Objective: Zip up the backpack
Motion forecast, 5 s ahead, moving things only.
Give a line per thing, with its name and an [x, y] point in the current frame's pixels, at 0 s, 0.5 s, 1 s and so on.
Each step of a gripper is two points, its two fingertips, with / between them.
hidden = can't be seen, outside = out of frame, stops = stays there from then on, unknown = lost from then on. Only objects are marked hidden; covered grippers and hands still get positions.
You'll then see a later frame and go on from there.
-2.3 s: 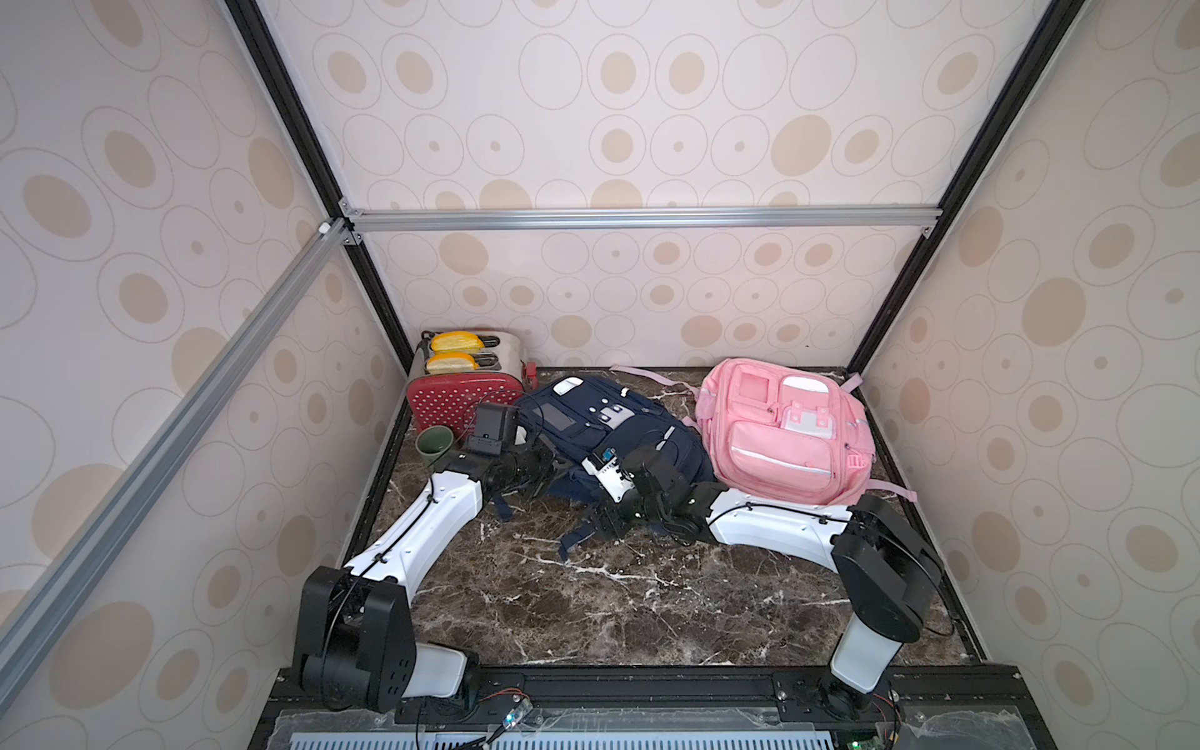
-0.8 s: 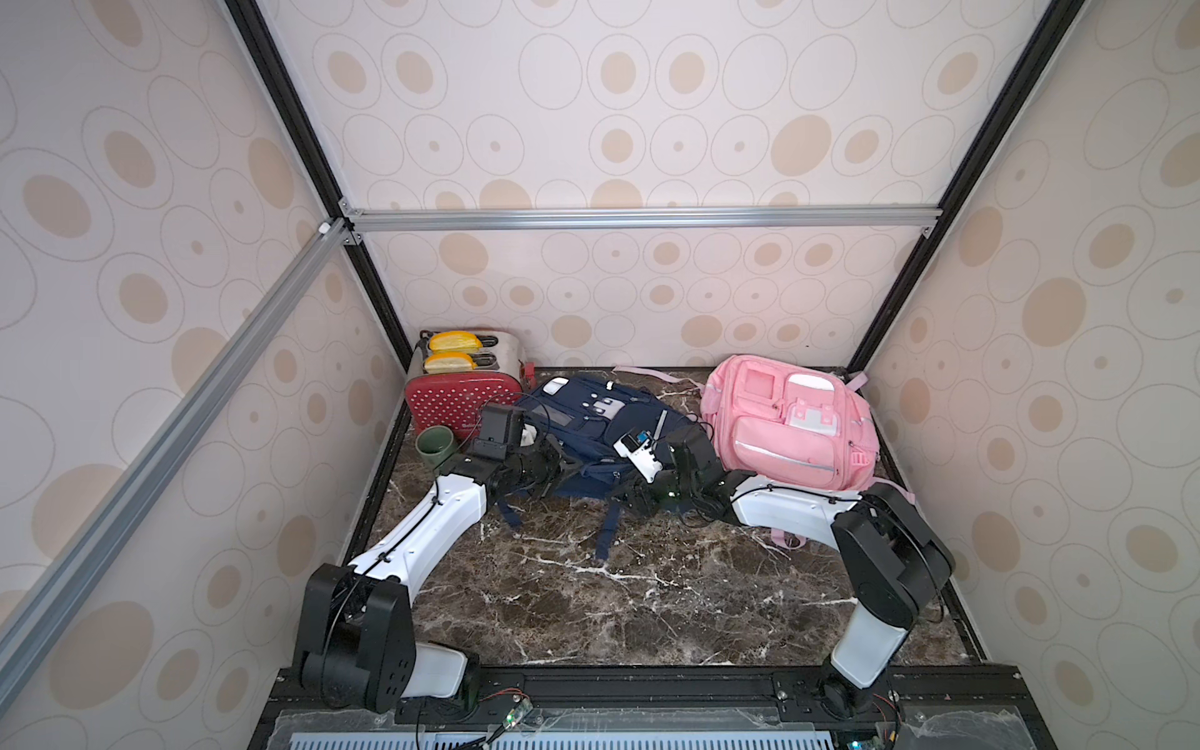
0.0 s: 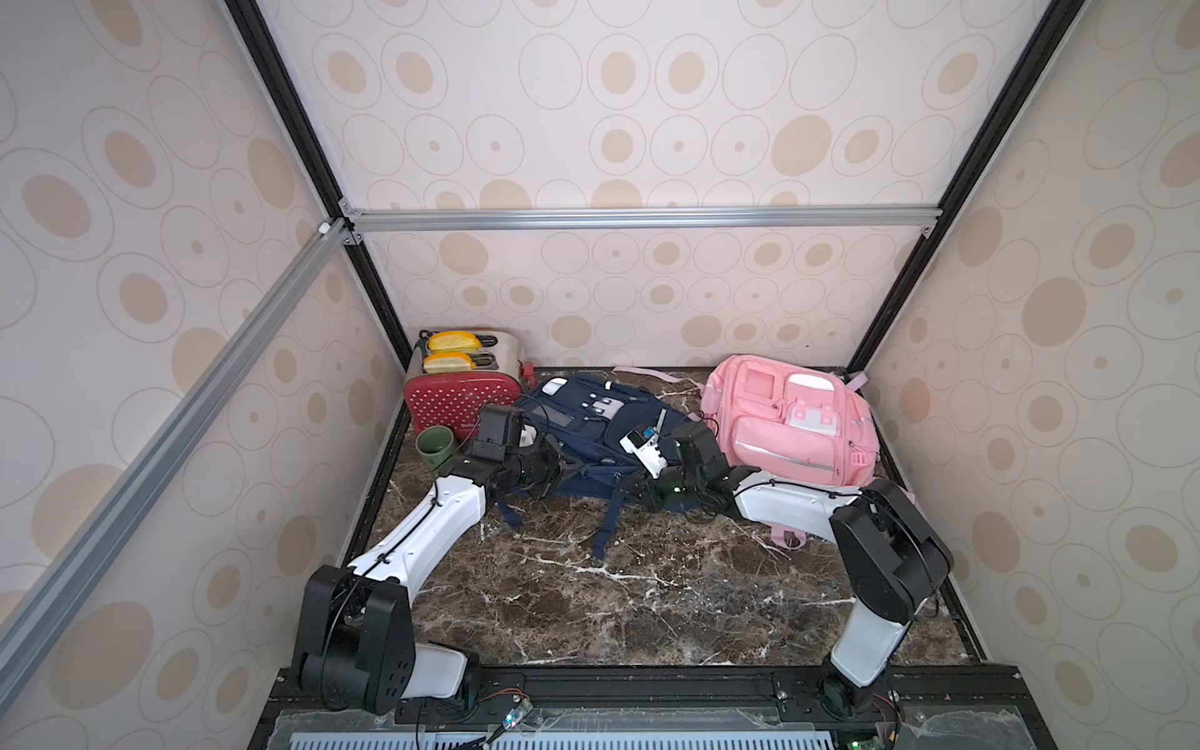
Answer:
navy blue backpack: [609, 441] [610, 451] [618, 481] [616, 500] [612, 505] [606, 504] [602, 502] [602, 503] [602, 507] [601, 513] [595, 521]
robot's left gripper: [581, 466]/[581, 466] [581, 486]/[581, 486] [574, 535]/[574, 535] [554, 550]/[554, 550] [534, 544]/[549, 523] [542, 571]/[560, 547] [561, 579]/[578, 556] [565, 573]/[574, 559] [571, 567]/[571, 567] [557, 573]/[557, 573] [540, 581]/[540, 580]
robot's right gripper: [617, 488]/[618, 488] [644, 521]/[645, 520] [676, 570]/[676, 570] [669, 605]/[670, 604] [643, 605]/[643, 604] [631, 593]/[632, 592] [616, 591]/[617, 590] [615, 595]/[615, 594] [617, 598]/[617, 597] [641, 614]/[641, 614] [660, 617]/[660, 617]

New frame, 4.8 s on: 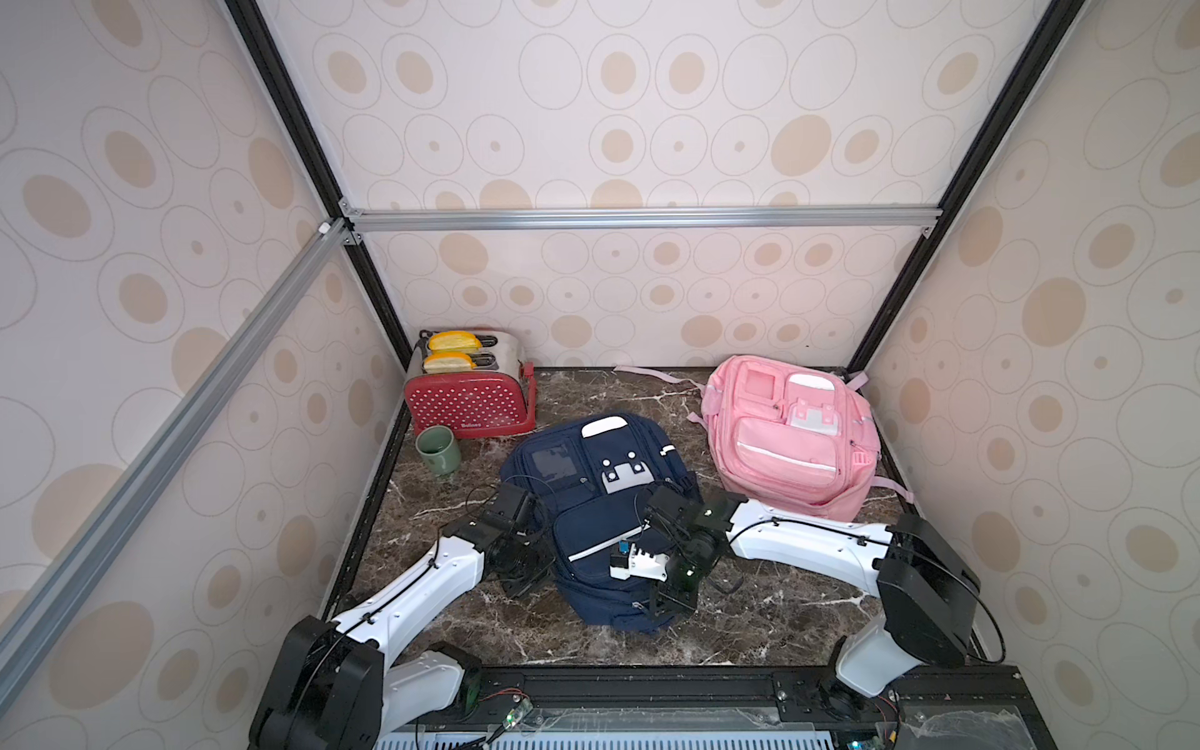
navy blue backpack: [600, 517] [589, 527] [583, 527] stops
robot's left gripper: [552, 577]/[553, 577] [522, 582]/[522, 581] [506, 570]/[506, 570] [493, 566]/[494, 565] [483, 549]/[500, 533] [532, 579]/[549, 559] [562, 589]/[576, 567] [570, 596]/[581, 568] [576, 615]/[586, 585] [583, 601]/[585, 592] [583, 598]/[584, 597]
robot's right gripper: [653, 618]/[654, 617] [659, 619]/[659, 619] [654, 616]/[654, 615] [650, 611]/[650, 611] [633, 606]/[634, 605] [629, 601]/[629, 601] [630, 599]/[630, 599] [629, 588]/[629, 588] [628, 583]/[628, 583] [634, 589]/[634, 588] [648, 599]/[648, 598]

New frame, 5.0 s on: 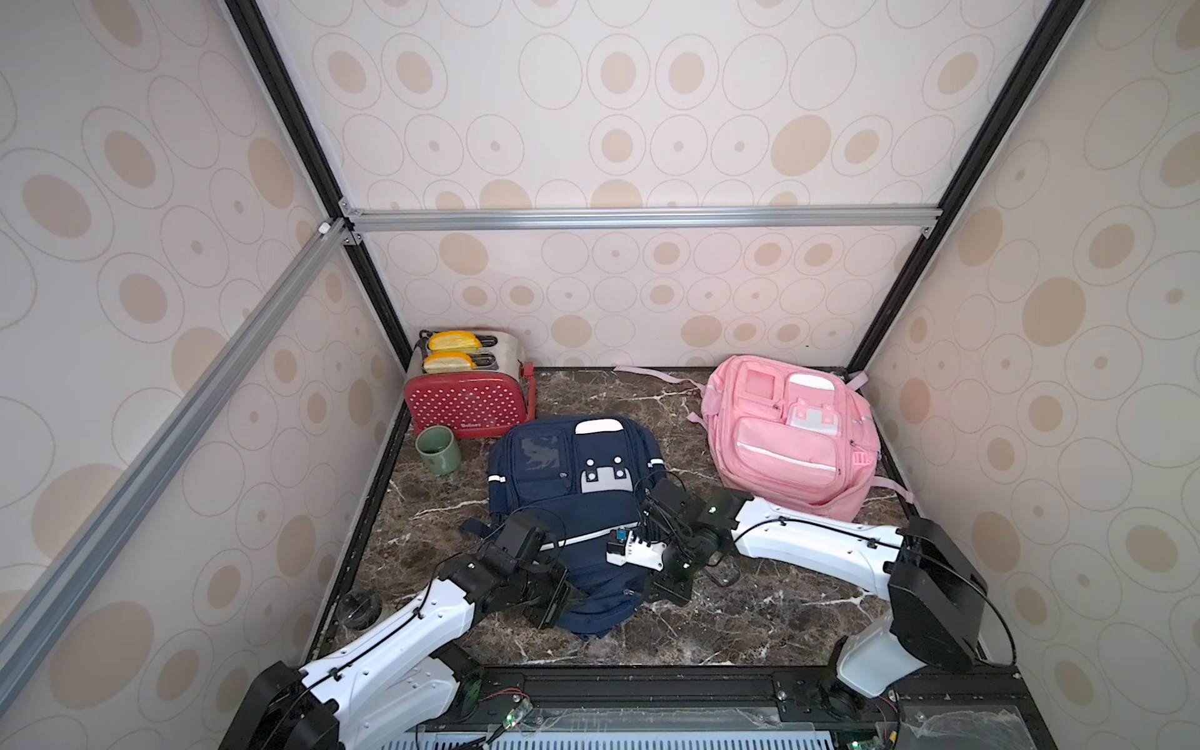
robot's left gripper: [583, 598]/[584, 597] [571, 599]/[571, 598] [562, 599]/[563, 597] [543, 605]/[545, 602] [560, 593]/[577, 567] [593, 606]/[608, 572] [596, 608]/[606, 577] [605, 606]/[615, 574] [609, 609]/[617, 579] [614, 599]/[614, 598] [600, 601]/[600, 601]
robot's right gripper: [648, 599]/[648, 598] [672, 578]/[672, 578] [679, 570]/[679, 570] [668, 571]/[668, 571] [661, 564]/[661, 563] [662, 567]/[662, 567] [662, 567]/[662, 566] [663, 567]/[663, 566] [664, 567]/[664, 567] stops

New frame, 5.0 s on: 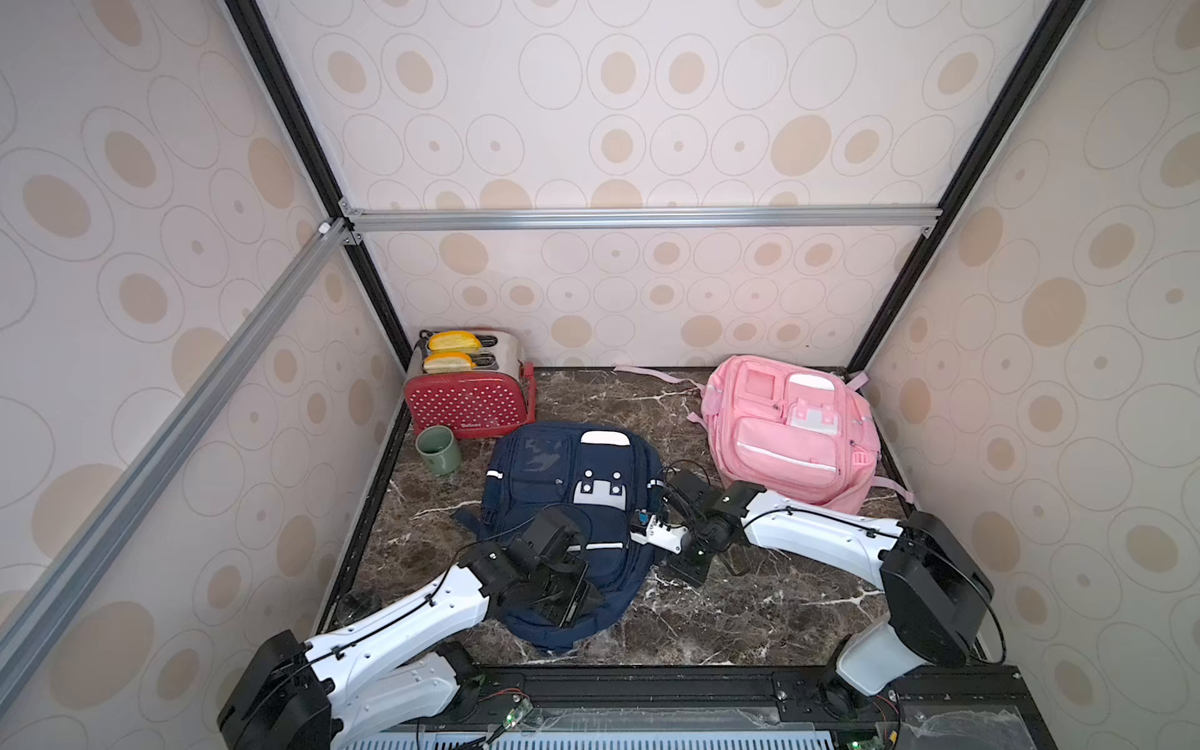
navy blue backpack: [570, 531] [570, 531] [571, 522] [573, 513] [573, 506] [569, 506] [582, 498] [606, 483] [618, 473] stops
robot's left gripper: [600, 601]/[600, 601] [606, 598]/[606, 598] [609, 576]/[609, 576] [610, 534]/[610, 534] [602, 525]/[602, 525] [598, 529]/[598, 529] [600, 542]/[600, 542] [607, 552]/[607, 552] [624, 532]/[624, 532] [641, 530]/[642, 529] [644, 518]/[666, 500]
robot's right gripper: [671, 572]/[671, 572] [676, 561]/[676, 561] [674, 546]/[675, 546] [671, 527]/[671, 526] [671, 499]/[672, 499] [667, 495]/[667, 494] [675, 495]/[675, 495] [698, 512]/[698, 512] [704, 496]/[704, 496] [708, 484]/[718, 480] [726, 450]/[748, 443]

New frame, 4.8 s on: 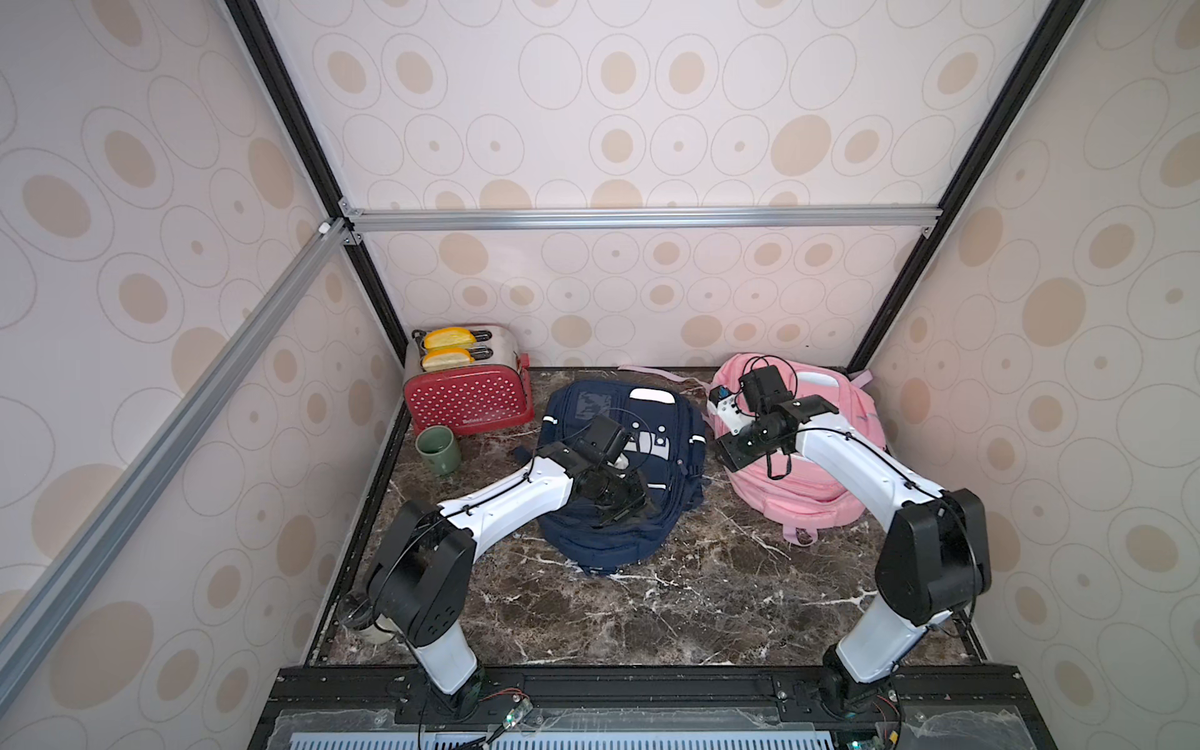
pink backpack: [795, 441] [793, 457] [791, 474] [796, 481] [799, 486] [792, 483] [781, 479] stops
robot's left gripper: [648, 521]/[659, 510] [605, 497]/[648, 476] [545, 476]/[594, 466] [520, 466]/[570, 460] [469, 443]/[522, 440] [475, 438]/[526, 435] [472, 440]/[522, 434] [444, 486]/[492, 478] [438, 478]/[482, 465] stops
robot's right gripper: [716, 457]/[736, 449] [758, 470]/[776, 469] [744, 509]/[760, 510] [751, 489]/[790, 491] [798, 430]/[849, 430] [852, 468]/[882, 484] [811, 459]/[851, 475] [817, 464]/[860, 477] [784, 470]/[829, 473] stops

